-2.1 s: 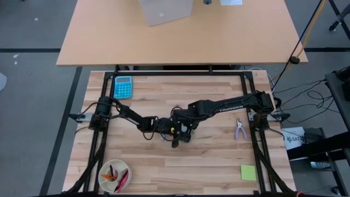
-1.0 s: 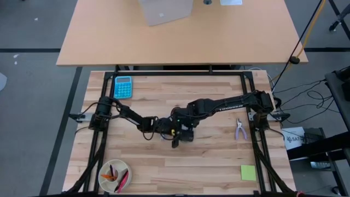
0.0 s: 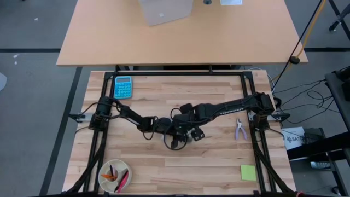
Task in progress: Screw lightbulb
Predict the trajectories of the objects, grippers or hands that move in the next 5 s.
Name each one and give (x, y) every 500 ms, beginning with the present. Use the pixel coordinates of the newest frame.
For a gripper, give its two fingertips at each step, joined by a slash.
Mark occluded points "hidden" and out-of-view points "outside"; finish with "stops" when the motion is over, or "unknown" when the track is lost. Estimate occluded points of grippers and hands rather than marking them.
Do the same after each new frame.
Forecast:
robot's right gripper: (191, 130)/(185, 117) (190, 135)/(190, 121) (186, 139)/(189, 125) (184, 133)/(192, 121) (182, 135)/(188, 123) (184, 134)/(185, 125) (187, 135)/(182, 126) (186, 137)/(184, 126) (182, 138)/(187, 126) (181, 136)/(191, 129) (182, 133)/(188, 127)

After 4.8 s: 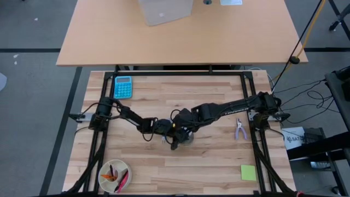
robot's right gripper: (181, 134)/(189, 127) (184, 133)/(188, 126) (189, 132)/(187, 124) (192, 130)/(186, 123) (187, 132)/(184, 120) (186, 129)/(192, 118) (183, 131)/(192, 123) (183, 133)/(190, 125) (186, 134)/(188, 125) (190, 133)/(185, 125) (189, 134)/(184, 120)

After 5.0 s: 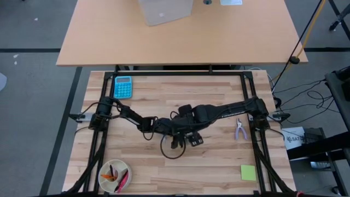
robot's right gripper: (189, 134)/(184, 120) (181, 134)/(188, 121) (182, 131)/(193, 122) (183, 133)/(192, 123) (184, 133)/(188, 124) (188, 134)/(184, 124) (191, 132)/(184, 124) (190, 134)/(184, 125) (185, 140)/(185, 128) (187, 141)/(188, 127) (184, 141)/(187, 127)

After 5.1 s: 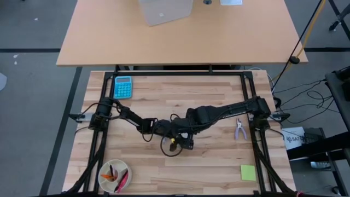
white lightbulb: (186, 132) hidden (186, 132) (186, 132) (186, 129) (186, 126) (186, 124) (186, 124) (185, 124) (185, 130) (184, 137)
round white bulb socket: (186, 140) (186, 140) hidden (186, 140) (186, 137) (186, 134) (186, 132) (186, 132) (186, 132) (185, 137) (184, 143)
robot's left gripper: (189, 135)/(188, 141) (189, 135)/(188, 141) (189, 134)/(188, 140) (189, 134)/(188, 140) (189, 133)/(189, 139) (188, 127)/(189, 132) (188, 126)/(189, 132) (188, 125)/(189, 131) (187, 126)/(189, 131) (188, 131)/(188, 137) (187, 141)/(185, 147)
robot's right gripper: (184, 140)/(187, 126) (186, 135)/(192, 122) (184, 138)/(193, 126) (201, 142)/(211, 131) (203, 137)/(212, 128) (189, 133)/(199, 124) (184, 129)/(195, 121) (181, 125)/(192, 118) (181, 126)/(189, 119) (180, 129)/(188, 122) (179, 138)/(184, 128)

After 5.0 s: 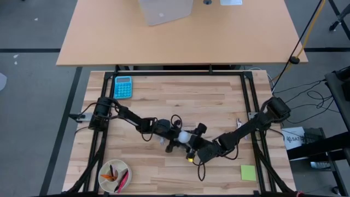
white lightbulb: (184, 137) (182, 144) (181, 146) (183, 143) (184, 140) (185, 138) (185, 138) (185, 136) stops
round white bulb socket: (184, 143) (182, 150) (180, 153) (182, 150) (183, 146) (184, 143) stops
robot's left gripper: (187, 141)/(185, 147) (185, 149)/(182, 154) (184, 151)/(181, 156) (186, 148)/(182, 155) (187, 141)/(185, 148) (187, 140)/(185, 147) (187, 139)/(186, 146) (188, 136)/(187, 142) (188, 134)/(187, 141) (188, 134)/(187, 141) (187, 140)/(185, 147)
robot's right gripper: (179, 138)/(184, 128) (177, 146)/(179, 135) (177, 149)/(177, 138) (176, 148)/(177, 135) (177, 135)/(181, 122) (183, 131)/(187, 118) (185, 136)/(188, 121) (183, 140)/(185, 126) (183, 138)/(186, 126) (185, 138)/(186, 128) (186, 138)/(182, 128)

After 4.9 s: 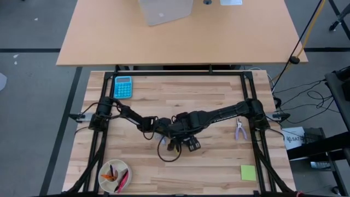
robot's right gripper: (186, 138)/(183, 128) (187, 138)/(181, 127) (187, 142)/(188, 128) (182, 143)/(188, 129) (181, 141)/(189, 129) (181, 140)/(186, 129) (184, 139)/(184, 130) (186, 140)/(181, 130) (181, 145)/(182, 132) (182, 143)/(189, 133) (182, 143)/(185, 134)

